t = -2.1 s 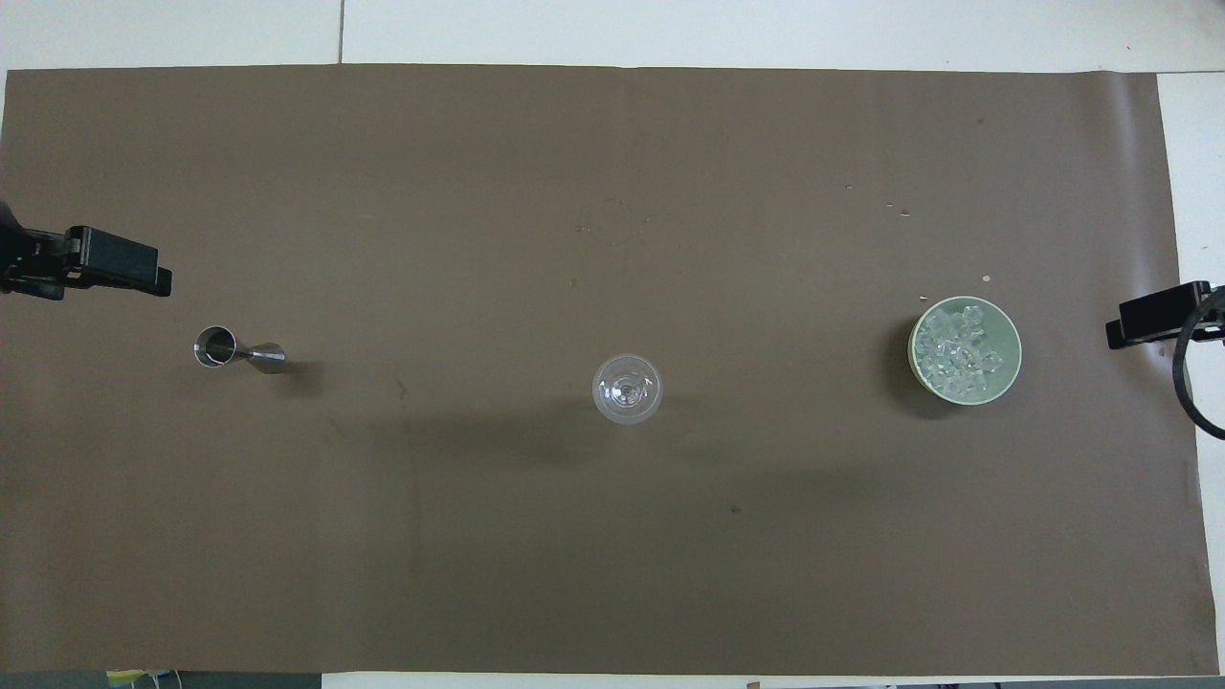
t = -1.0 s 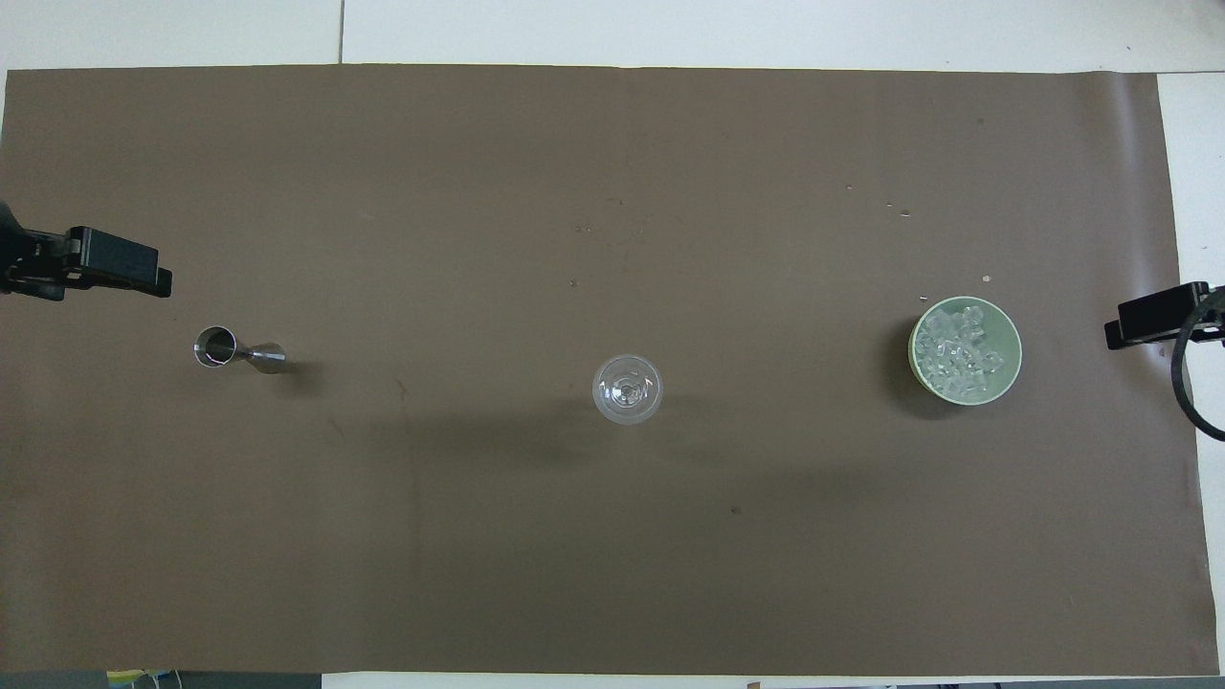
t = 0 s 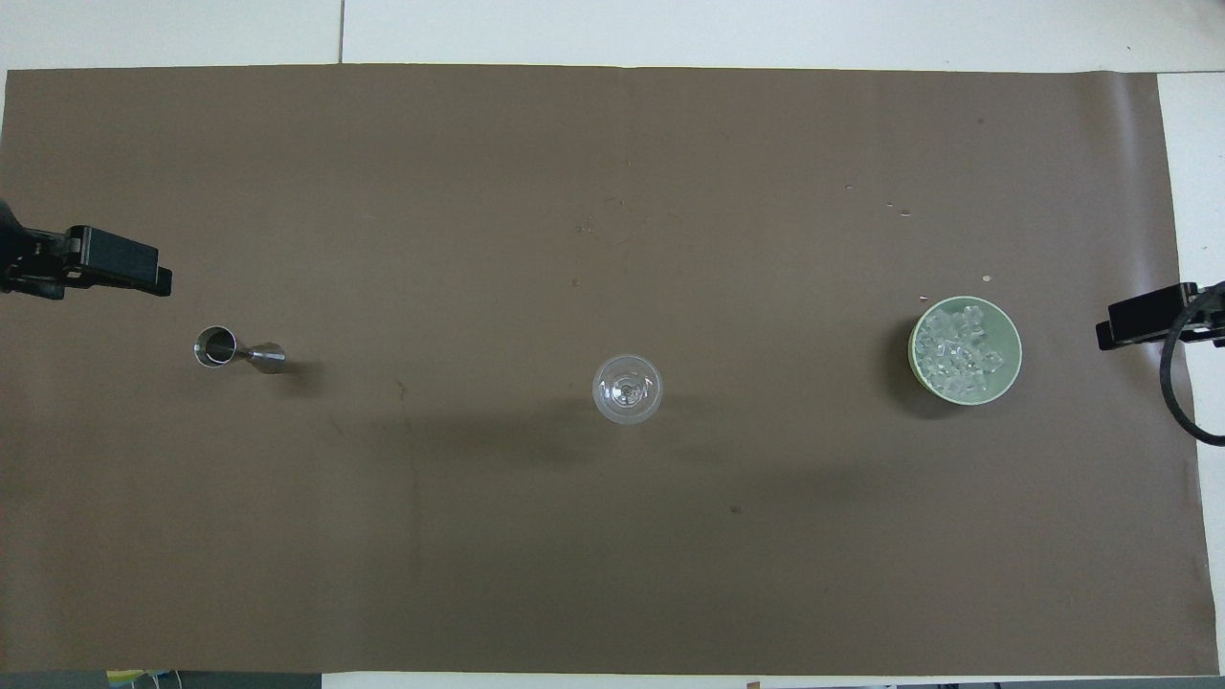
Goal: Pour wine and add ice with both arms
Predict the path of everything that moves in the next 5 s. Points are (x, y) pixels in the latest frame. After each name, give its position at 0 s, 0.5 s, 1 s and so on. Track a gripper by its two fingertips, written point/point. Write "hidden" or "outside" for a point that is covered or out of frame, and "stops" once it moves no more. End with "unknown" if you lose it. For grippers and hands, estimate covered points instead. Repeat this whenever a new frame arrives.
robot's left gripper: (159, 282)/(58, 287) (159, 282)/(58, 287) (162, 302)/(62, 307) (141, 308)/(41, 316) (131, 298)/(33, 313) (164, 267)/(106, 332) (154, 249)/(131, 323) (161, 265)/(152, 337) (206, 317)/(208, 383) (221, 331)/(232, 398) (224, 325)/(240, 387)
robot's right gripper: (1223, 328)/(1114, 332) (1183, 325)/(1074, 336) (1177, 325)/(1068, 336) (1177, 326)/(1068, 336) (1165, 327)/(1056, 338) (1159, 328)/(1050, 339) (1159, 329)/(1049, 340) (1155, 333)/(1047, 344) (1153, 340)/(1045, 351) stops

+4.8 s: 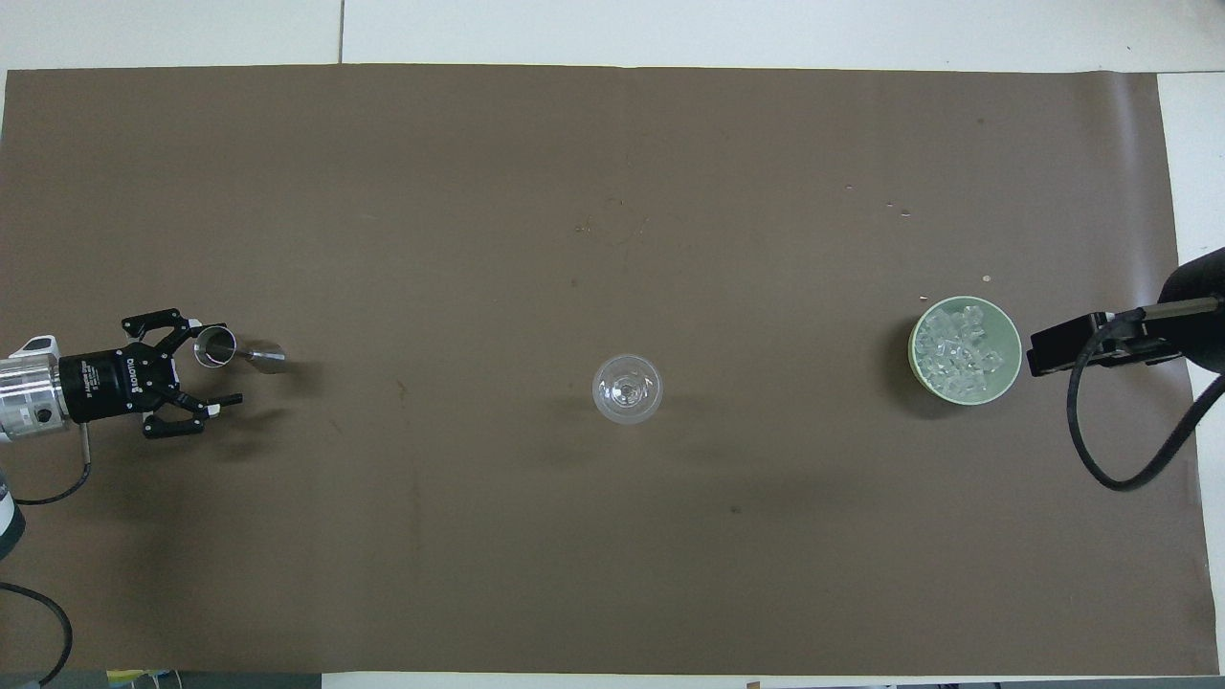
steel jigger: (237, 350) (237, 350) (237, 350) (236, 349) (221, 344) (272, 341) (394, 339) (505, 351) (556, 370) (572, 368) (581, 371)
robot's left gripper: (223, 328)/(238, 392) (232, 327)/(248, 388) (241, 325)/(256, 380) (250, 341)/(254, 356) (233, 334)/(238, 350) (288, 331)/(291, 351) (411, 329)/(413, 350) (501, 340)/(504, 361) (531, 355)/(533, 375) (553, 353)/(553, 373) (554, 350)/(551, 369)
robot's right gripper: (1152, 347)/(1044, 358) (1151, 347)/(1043, 359) (1151, 347)/(1043, 359) (1151, 347)/(1043, 359) (1151, 347)/(1042, 359) (1150, 348)/(1042, 359) (1150, 348)/(1042, 360) (1149, 348)/(1042, 360) (1148, 350)/(1041, 361) (1147, 344)/(1041, 355) (1141, 326)/(1038, 333)

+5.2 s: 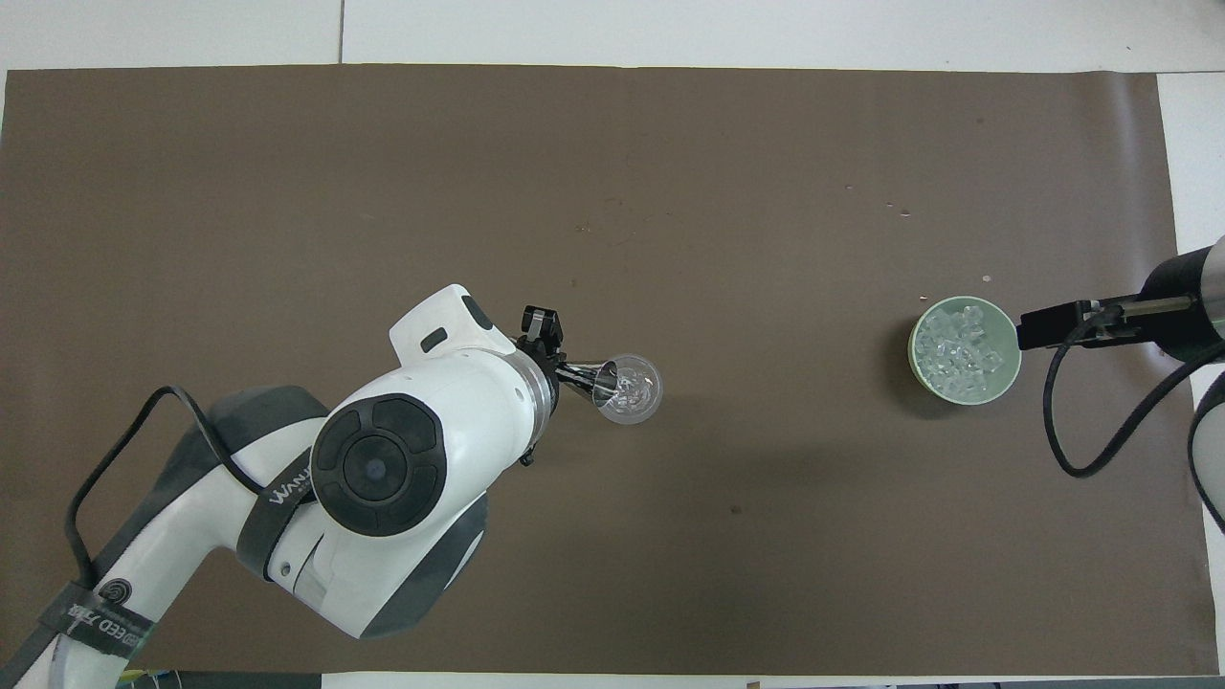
steel jigger: (584, 375) (585, 373) (586, 368) (576, 357) (582, 359) (579, 355) (508, 319) (354, 280) (233, 277) (207, 291) (226, 296)
robot's left gripper: (556, 353)/(553, 372) (552, 341)/(547, 360) (559, 335)/(551, 353) (567, 342)/(557, 359) (564, 337)/(554, 354) (559, 332)/(554, 351) (502, 293)/(499, 314) (347, 264)/(348, 285) (221, 257)/(226, 275) (221, 285)/(229, 301) (240, 287)/(248, 301)
robot's right gripper: (1132, 325)/(1031, 333) (1167, 323)/(1070, 335) (1156, 323)/(1066, 341) (1104, 333)/(1023, 352) (1057, 307)/(981, 328) (1035, 313)/(962, 332) (999, 335)/(938, 353) (991, 346)/(933, 360) (997, 343)/(944, 354) (985, 341)/(937, 351) (980, 337)/(933, 346)

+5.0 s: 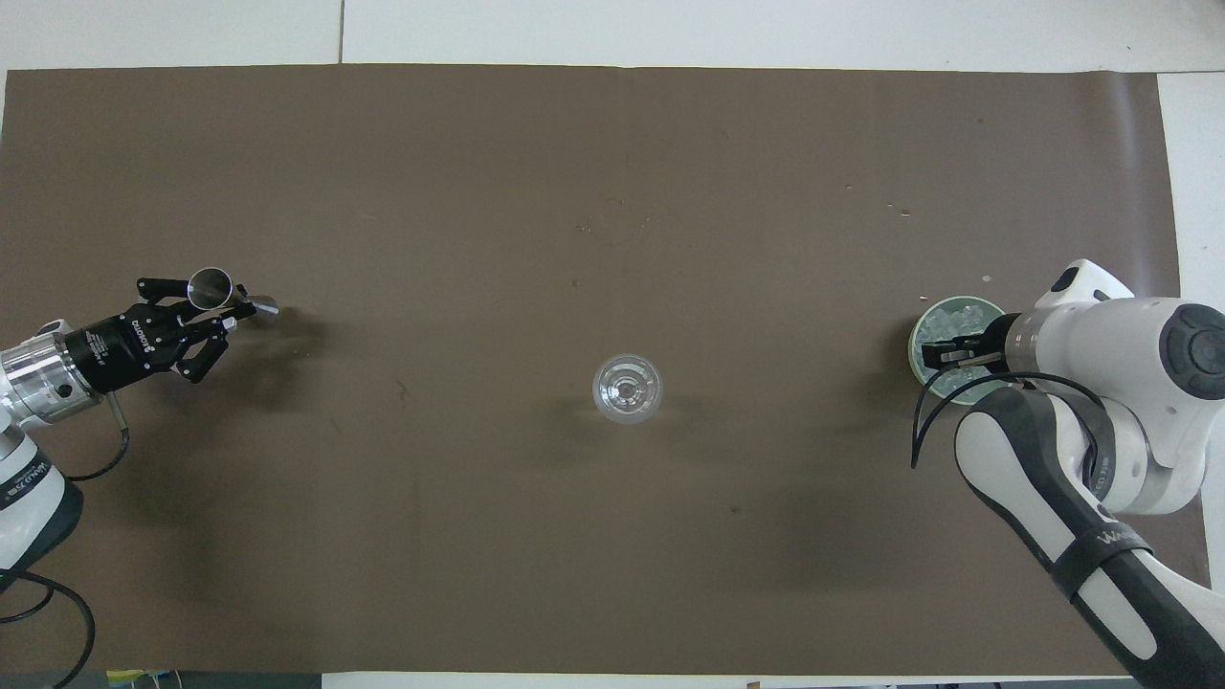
steel jigger: (228, 297) (237, 315) stops
robot's left gripper: (241, 289)/(249, 303) (249, 308)/(257, 322) (232, 299)/(255, 336) (176, 304)/(201, 371) (135, 280)/(121, 356) (122, 250)/(70, 323) (182, 262)/(95, 300) (155, 245)/(53, 259) (119, 269)/(13, 274) (125, 280)/(20, 285) (126, 288)/(21, 292)
robot's right gripper: (979, 336)/(933, 345) (974, 335)/(930, 342) (973, 337)/(934, 344) (968, 339)/(939, 344) (963, 340)/(944, 343) (976, 322)/(955, 326) (878, 276)/(851, 279) (681, 293)/(655, 292) (609, 370)/(584, 370) (639, 372)/(614, 371) (649, 383)/(622, 382)

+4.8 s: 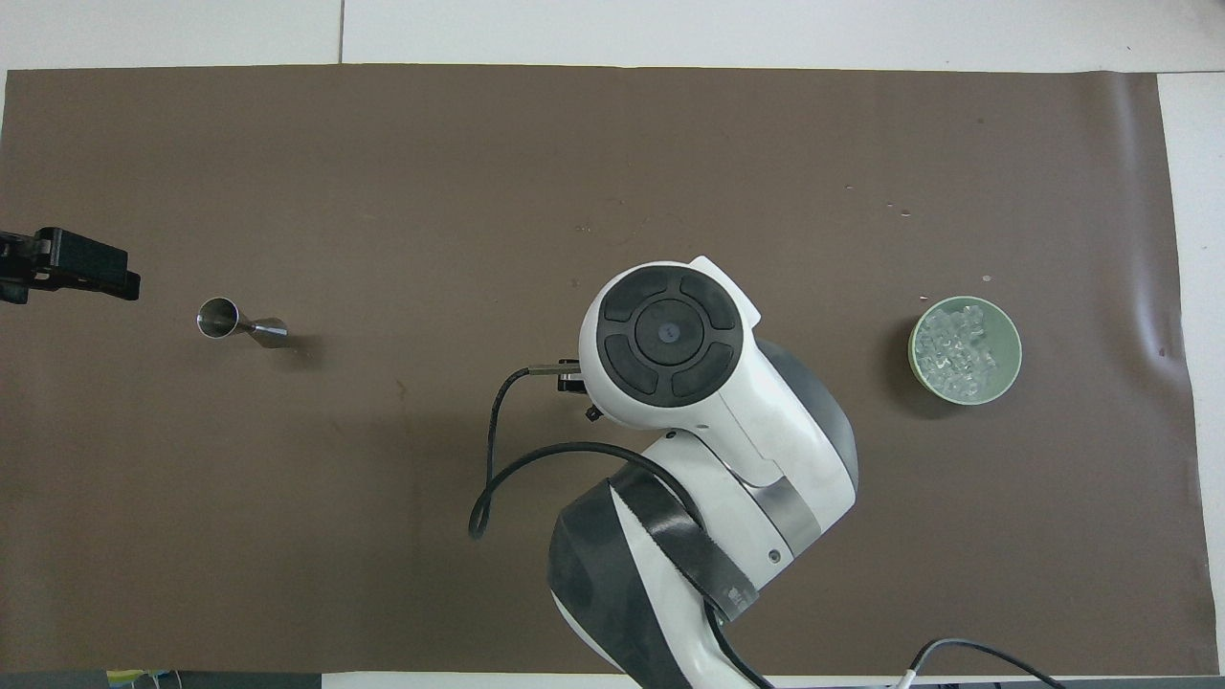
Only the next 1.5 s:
robot's right gripper: (647, 383)/(623, 382) (673, 378)/(602, 375) (835, 292)/(740, 276) (1151, 293)/(1042, 282)

